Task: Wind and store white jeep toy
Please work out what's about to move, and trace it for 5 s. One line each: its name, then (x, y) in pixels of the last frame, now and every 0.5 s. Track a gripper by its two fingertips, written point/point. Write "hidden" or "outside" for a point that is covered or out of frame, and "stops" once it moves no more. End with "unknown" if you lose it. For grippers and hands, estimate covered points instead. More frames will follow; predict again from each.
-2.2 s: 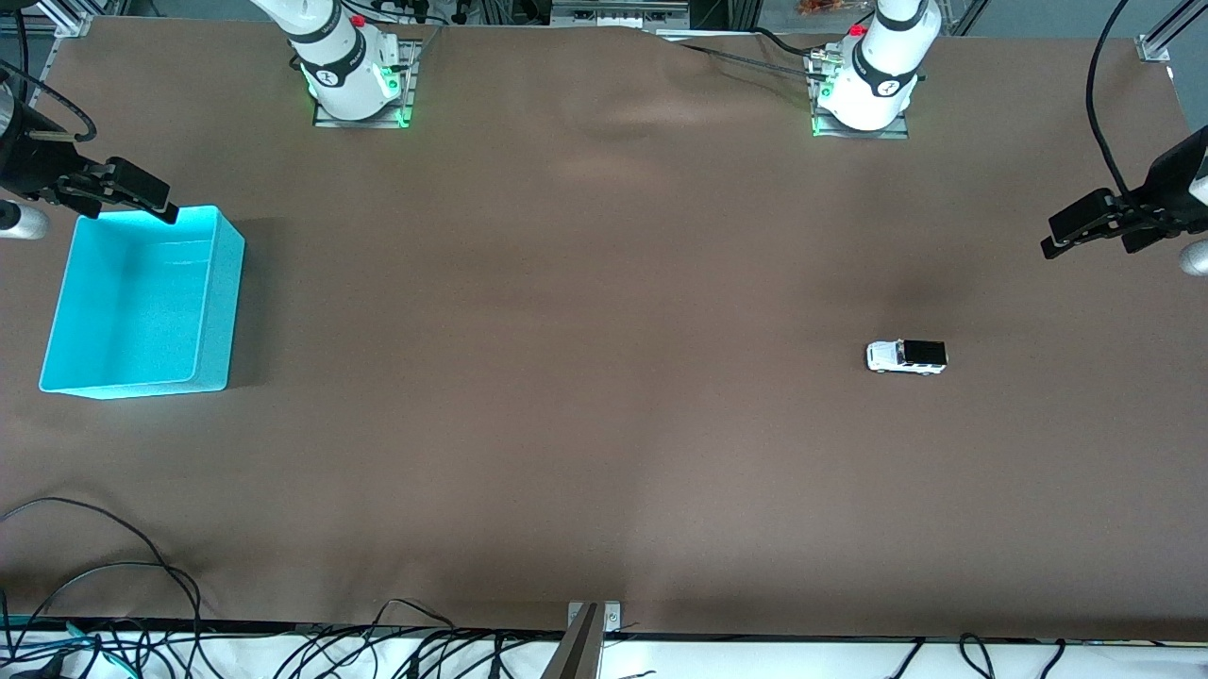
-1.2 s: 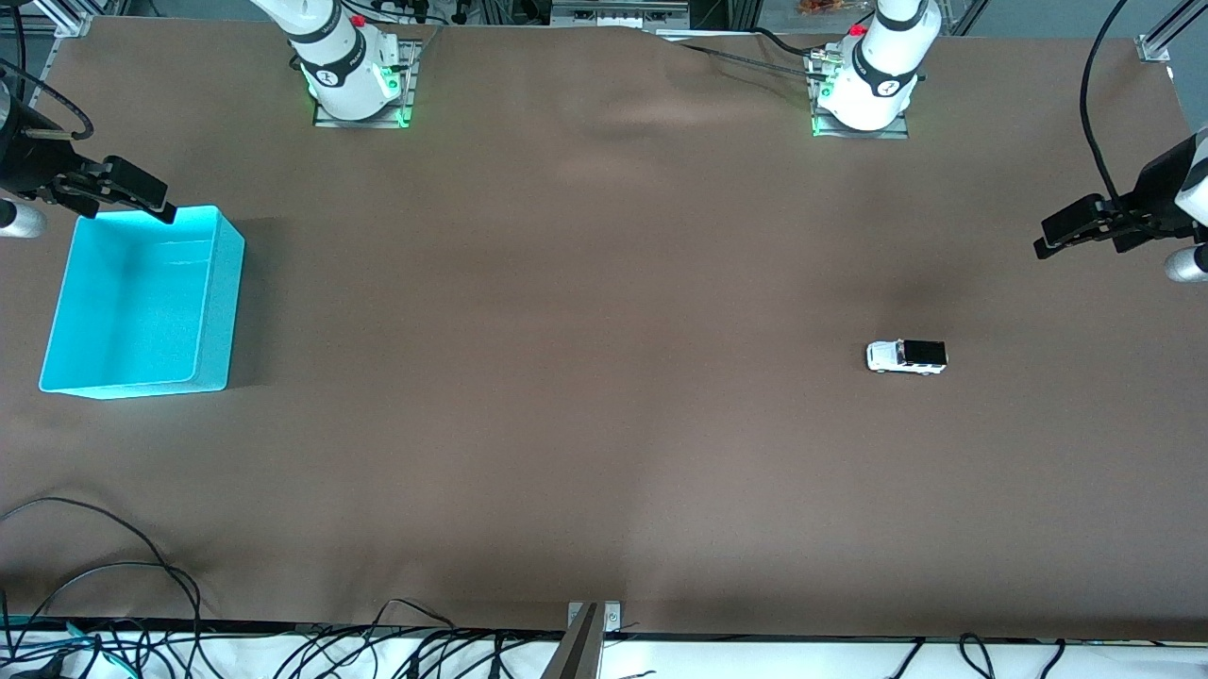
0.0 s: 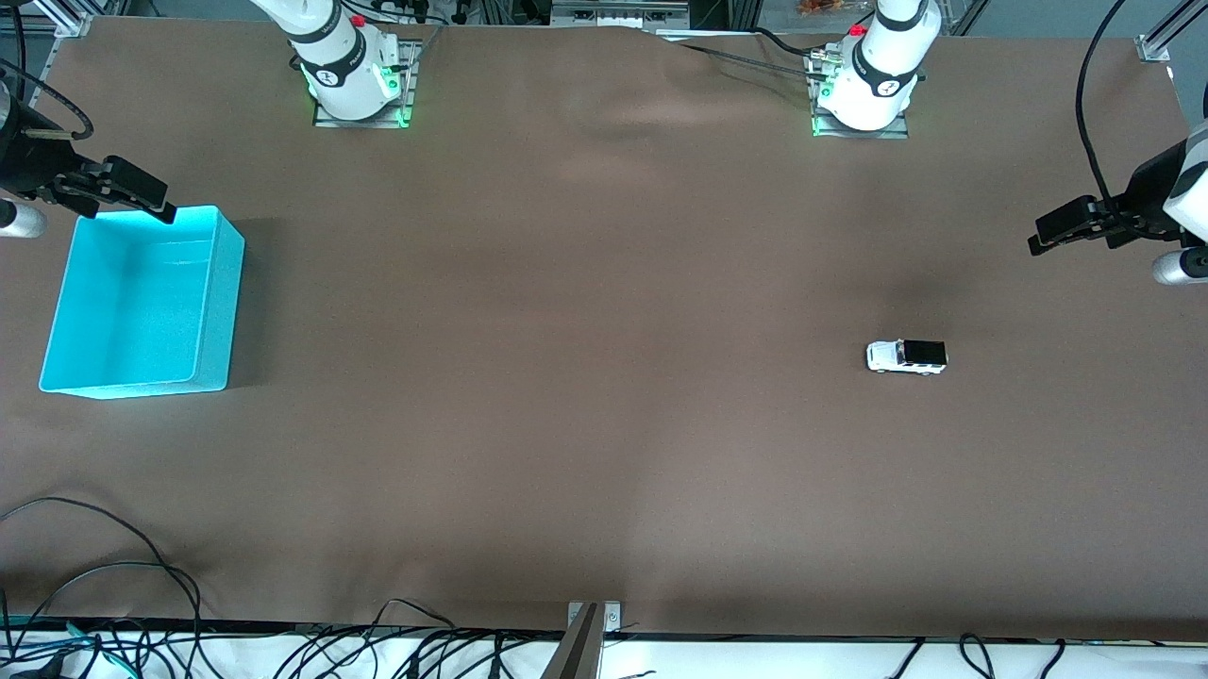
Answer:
robot's left gripper: (1034, 247)/(1106, 241) (1032, 246)/(1103, 240) (1028, 249)/(1099, 243) (1028, 249)/(1098, 243) (1031, 252)/(1102, 246) (1034, 257)/(1105, 250) (1033, 260)/(1104, 253) (1033, 262)/(1104, 255) (1034, 267)/(1104, 259) (1033, 290)/(1093, 264) (1014, 327)/(1044, 271)

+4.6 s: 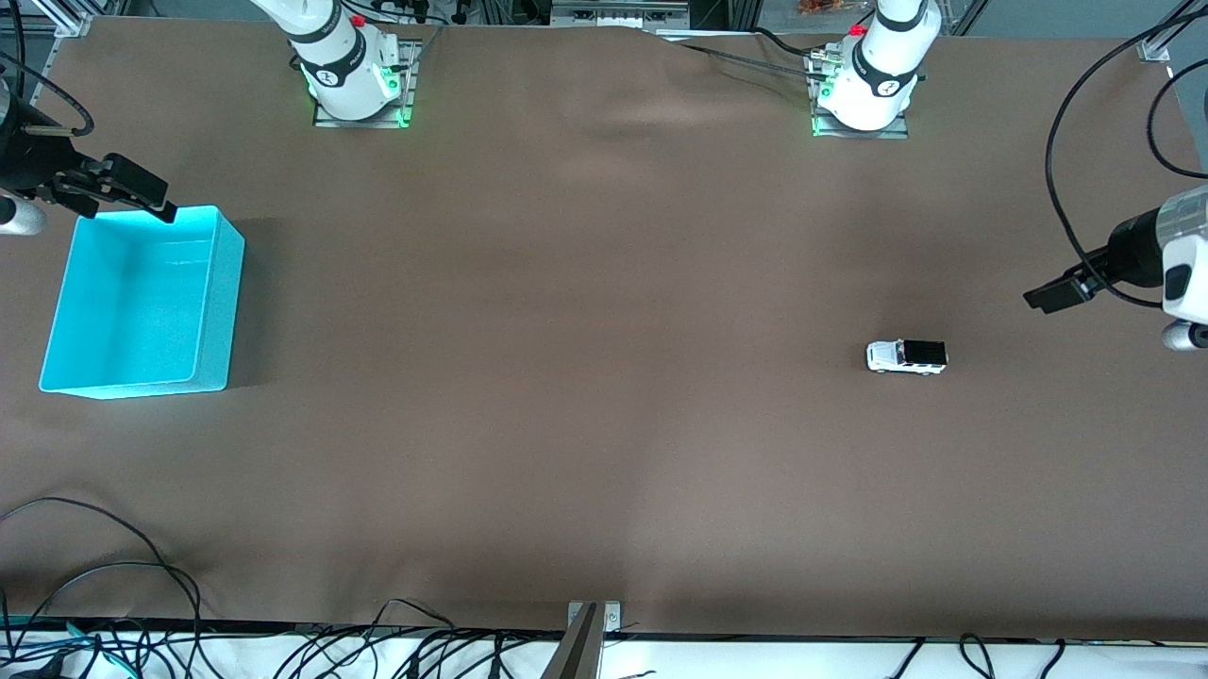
white toy jeep with black roof: (906, 356) (906, 356) (906, 356) (906, 356) (906, 356) (906, 356) (902, 357) (875, 357) (854, 352) (863, 352) (897, 354)
robot's left gripper: (1029, 299)/(1083, 263) (1012, 337)/(1033, 278) (984, 361)/(980, 305) (949, 358)/(941, 307) (931, 371)/(924, 323) (915, 375)/(909, 328) (909, 370)/(907, 344) (877, 370)/(876, 345) (851, 363)/(849, 338) (860, 365)/(857, 339) (895, 367)/(893, 341)

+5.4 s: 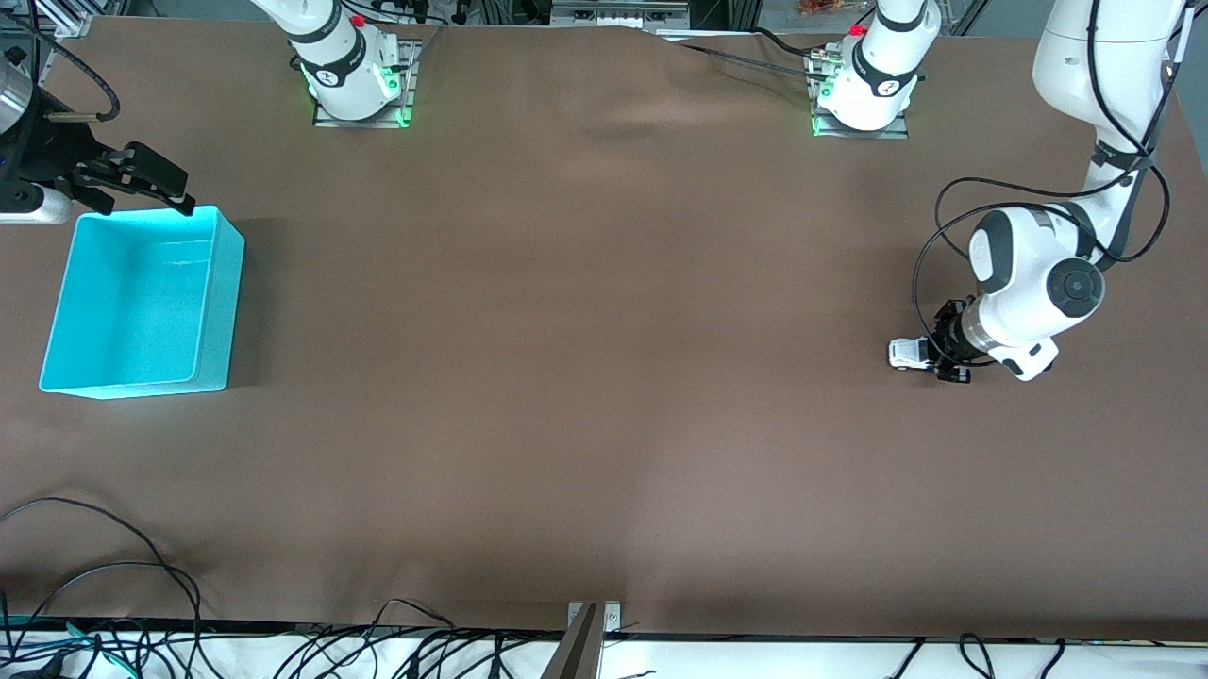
white toy jeep with black roof: (929, 355) (964, 356) (985, 356) (962, 353) (892, 347) (779, 338) (634, 327) (480, 317) (337, 309) (270, 306) (270, 306)
robot's left gripper: (931, 368)/(930, 343) (968, 369)/(967, 344) (993, 371)/(992, 342) (1020, 383)/(1021, 334) (1070, 379)/(1081, 325) (1124, 361)/(1162, 312) (1152, 338)/outside (1135, 330)/(1202, 310) (1118, 315)/(1186, 296) stops

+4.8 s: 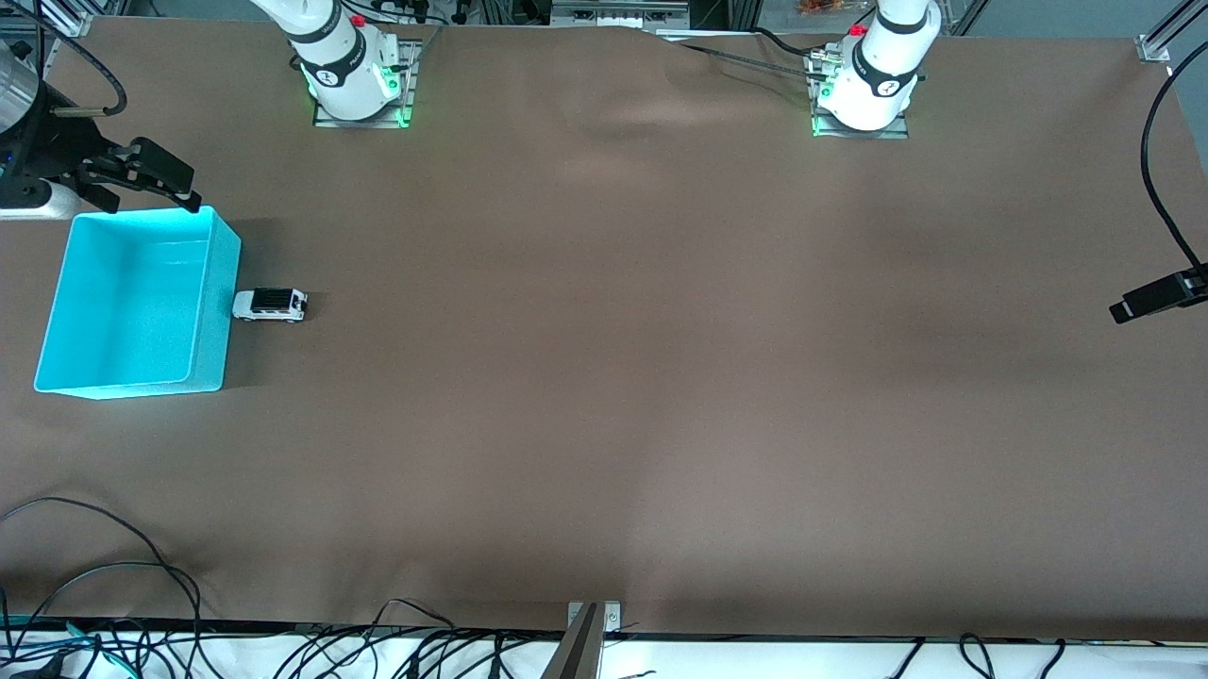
robot's right gripper: (117, 207)/(192, 207) (117, 207)/(192, 207) (116, 207)/(191, 207) (122, 203)/(196, 203) (128, 207)/(201, 208) (142, 219)/(213, 220) (184, 248)/(249, 250) (210, 267)/(269, 270) (228, 270)/(282, 275) (227, 263)/(276, 272) (236, 258)/(273, 285)

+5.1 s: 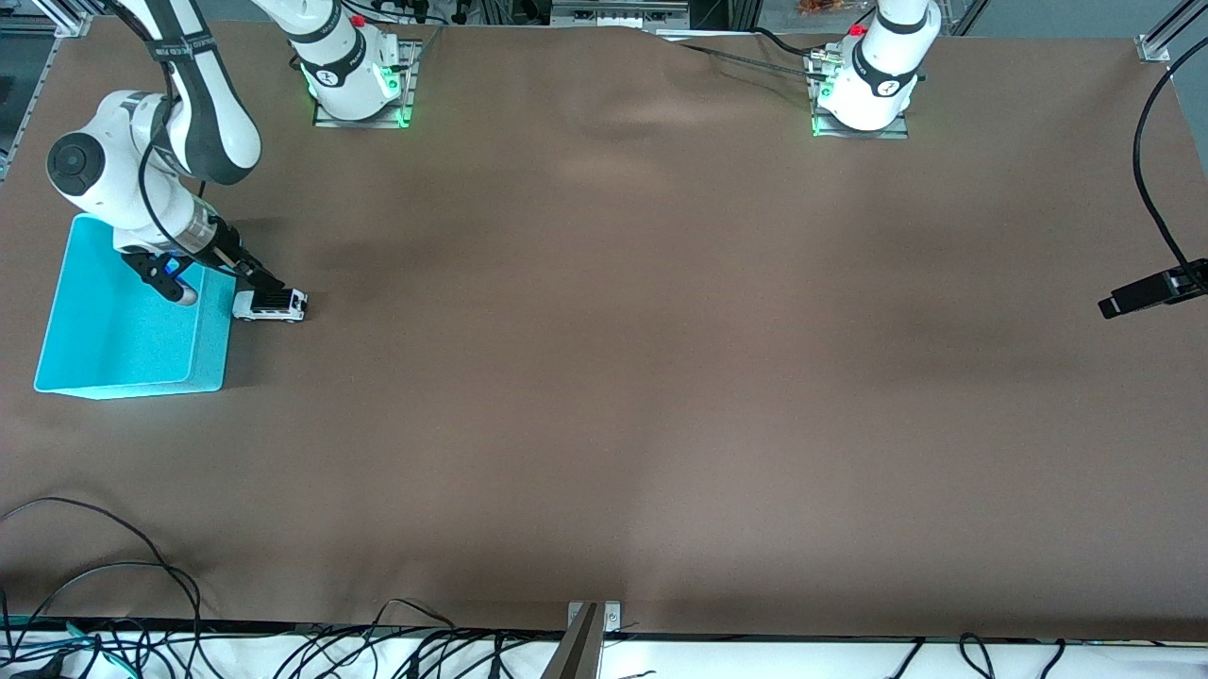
white toy jeep with black roof: (270, 306) (270, 306) (270, 306) (270, 306) (270, 305) (268, 303) (267, 302) (277, 302) (289, 304) (216, 294) (163, 274)
robot's right gripper: (241, 259)/(274, 288) (252, 270)/(268, 310) (258, 279)/(264, 321) (265, 277)/(271, 319) (269, 275)/(276, 317) (270, 277)/(276, 317) (269, 289)/(272, 313) (298, 286)/(301, 311) (293, 288)/(301, 312) (212, 274)/(232, 291) (151, 255)/(177, 265)

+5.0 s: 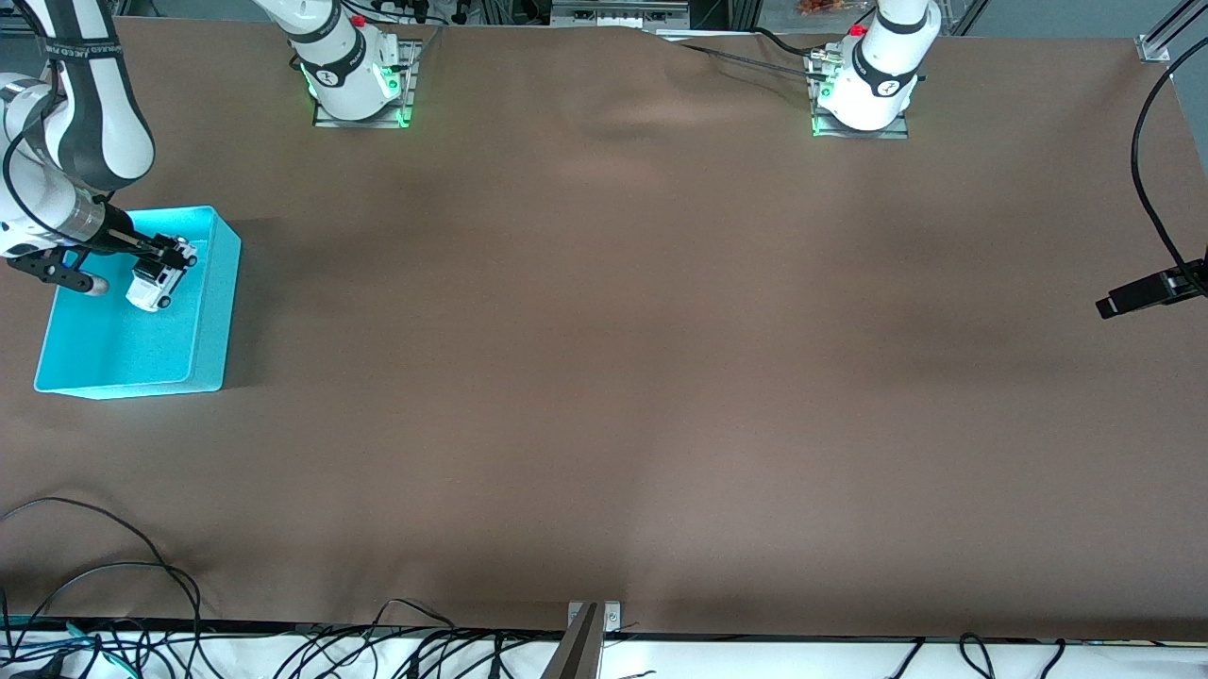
white toy jeep with black roof: (162, 274) (145, 270) (133, 261) (131, 268) (137, 278) (151, 289) stops
robot's left gripper: (1103, 309)/(1169, 292) (1103, 309)/(1169, 292) (1100, 308)/(1167, 291) (1096, 308)/(1162, 291) (1096, 308)/(1162, 291) (1096, 308)/(1162, 291) (1095, 308)/(1162, 291) (1095, 308)/(1162, 291) (1095, 308)/(1162, 291) (1095, 308)/(1162, 291) (1059, 307)/(1127, 297)
robot's right gripper: (151, 255)/(177, 265) (130, 251)/(160, 258) (113, 241)/(144, 248) (113, 250)/(143, 256) (126, 263)/(158, 275) (127, 273)/(177, 293) (106, 276)/(160, 295) (89, 259)/(149, 278) (89, 218)/(146, 237) (72, 176)/(133, 190) (87, 160)/(154, 167)

